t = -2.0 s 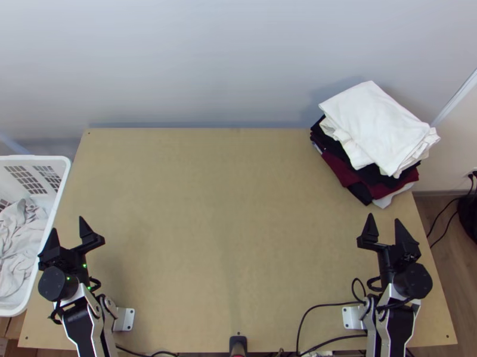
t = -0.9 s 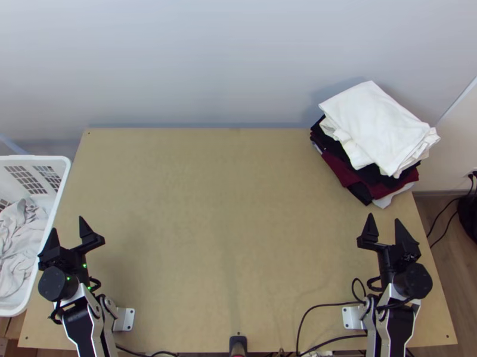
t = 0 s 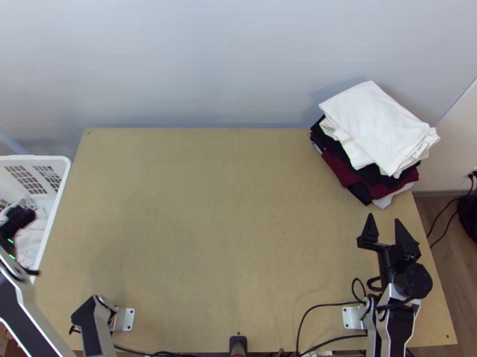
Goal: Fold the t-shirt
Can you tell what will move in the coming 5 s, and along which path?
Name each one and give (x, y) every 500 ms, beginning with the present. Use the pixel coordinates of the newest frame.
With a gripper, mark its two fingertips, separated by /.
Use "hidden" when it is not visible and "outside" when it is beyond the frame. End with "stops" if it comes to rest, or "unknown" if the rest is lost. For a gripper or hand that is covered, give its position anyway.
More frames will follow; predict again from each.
white t-shirt: (16, 245) (16, 245) (16, 245) (16, 245) (16, 242) (12, 231) (27, 181) (89, 179) (133, 201) (159, 205) (171, 207)
robot's left gripper: outside outside outside (10, 256)/(10, 256) (5, 252)/(5, 252) outside outside (112, 103)/(112, 103) (226, 181)/(226, 181) (279, 193)/(279, 193) (272, 157)/(272, 157)

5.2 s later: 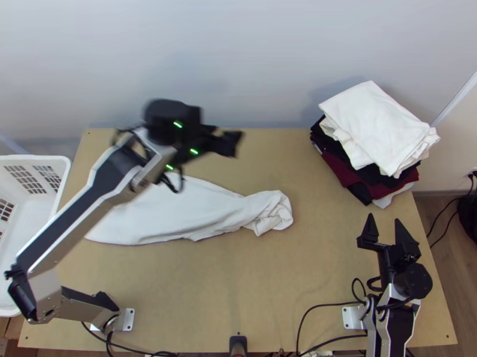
robot's left gripper: (235, 130)/(235, 130) (145, 126)/(145, 126) (106, 146)/(106, 146) (92, 157)/(92, 157) (91, 158)/(91, 158) (95, 159)/(95, 159) (96, 164)/(96, 164) (88, 166)/(88, 166) (89, 168)/(89, 168) (112, 170)/(112, 170) (123, 163)/(123, 163)
robot's right gripper: (384, 215)/(384, 215) (384, 215)/(384, 215) (364, 214)/(364, 214) (355, 216)/(355, 216) (348, 219)/(348, 219) (318, 213)/(318, 213) (282, 218)/(282, 218) (275, 208)/(275, 208) (272, 204)/(272, 204) (282, 193)/(282, 193) (289, 192)/(289, 192)

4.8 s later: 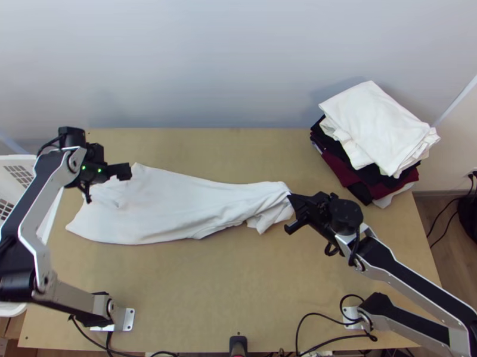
white t-shirt: (174, 205) (175, 205) (180, 195) (196, 151) (197, 138) (211, 173) (225, 208) (218, 222) stops
robot's left gripper: (122, 174)/(122, 174) (130, 161)/(130, 161) (140, 167)/(140, 167) (107, 81)/(107, 81) (68, 74)/(68, 74) (68, 141)/(68, 141) (135, 234)/(135, 234) (155, 244)/(155, 244) (166, 184)/(166, 184) (180, 181)/(180, 181) (189, 186)/(189, 186)
robot's right gripper: (288, 192)/(288, 192) (289, 192)/(289, 192) (291, 185)/(291, 185) (310, 141)/(310, 141) (335, 127)/(335, 127) (337, 128)/(337, 128) (329, 135)/(329, 135) (323, 139)/(323, 139) (316, 142)/(316, 142) stops

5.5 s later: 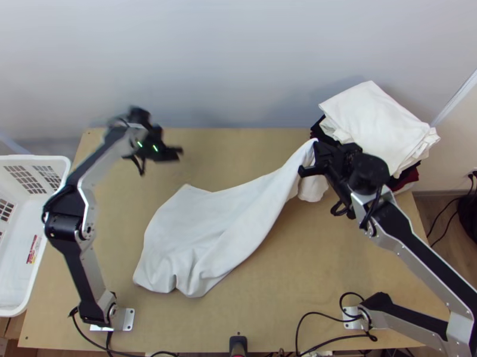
white t-shirt: (215, 224) (215, 223) (215, 223) (215, 223) (215, 210) (216, 152) (225, 110) (233, 169) (233, 203) (228, 211) (227, 213)
robot's left gripper: (180, 158)/(180, 158) (169, 157)/(169, 157) (181, 177)/(181, 177) (193, 189)/(193, 189) (185, 172)/(185, 172) (121, 81)/(121, 81) (60, 27)/(60, 27) (106, 137)/(106, 137) (137, 217)/(137, 217) (146, 246)/(146, 246) (146, 247)/(146, 247)
robot's right gripper: (315, 137)/(315, 137) (315, 134)/(315, 134) (315, 134)/(315, 134) (315, 134)/(315, 134) (320, 133)/(320, 133) (339, 90)/(339, 90) (379, 44)/(379, 44) (361, 114)/(361, 114) (334, 189)/(334, 189) (322, 210)/(322, 210) (321, 209)/(321, 209)

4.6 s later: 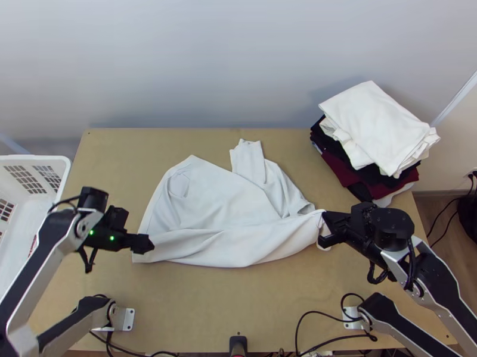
white t-shirt: (227, 213) (227, 213) (227, 212) (228, 198) (224, 154) (225, 137) (230, 150) (236, 164) (222, 228) (219, 231) (212, 215)
robot's left gripper: (145, 246)/(145, 246) (147, 245)/(147, 245) (154, 230)/(154, 230) (137, 184)/(137, 184) (107, 115)/(107, 115) (66, 44)/(66, 44) outside outside (96, 176)/(96, 176) (114, 166)/(114, 166) (120, 150)/(120, 150)
robot's right gripper: (321, 210)/(321, 210) (321, 209)/(321, 209) (321, 207)/(321, 207) (326, 178)/(326, 178) (344, 98)/(344, 98) (368, 13)/(368, 13) outside outside (331, 142)/(331, 142) (303, 141)/(303, 141) (297, 122)/(297, 122)

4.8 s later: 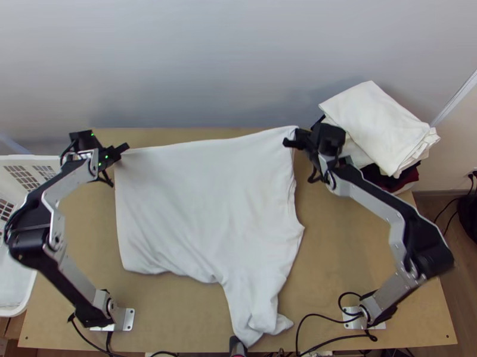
white t-shirt: (212, 219) (210, 209) (210, 206) (212, 208) (213, 210) (213, 210) (213, 210) (213, 208) (214, 205) stops
robot's left gripper: (117, 151)/(117, 151) (117, 147)/(117, 147) (108, 134)/(108, 134) (117, 144)/(117, 144) (102, 132)/(102, 132) (101, 138)/(101, 138) (93, 141)/(93, 141) (110, 179)/(110, 179) (109, 229)/(109, 229) (124, 235)/(124, 235) (130, 240)/(130, 240)
robot's right gripper: (299, 124)/(299, 124) (298, 118)/(298, 118) (304, 117)/(304, 117) (298, 150)/(298, 150) (303, 233)/(303, 233) (288, 256)/(288, 256) (278, 257)/(278, 257) (279, 251)/(279, 251) (287, 218)/(287, 218) (288, 215)/(288, 215) (288, 214)/(288, 214)

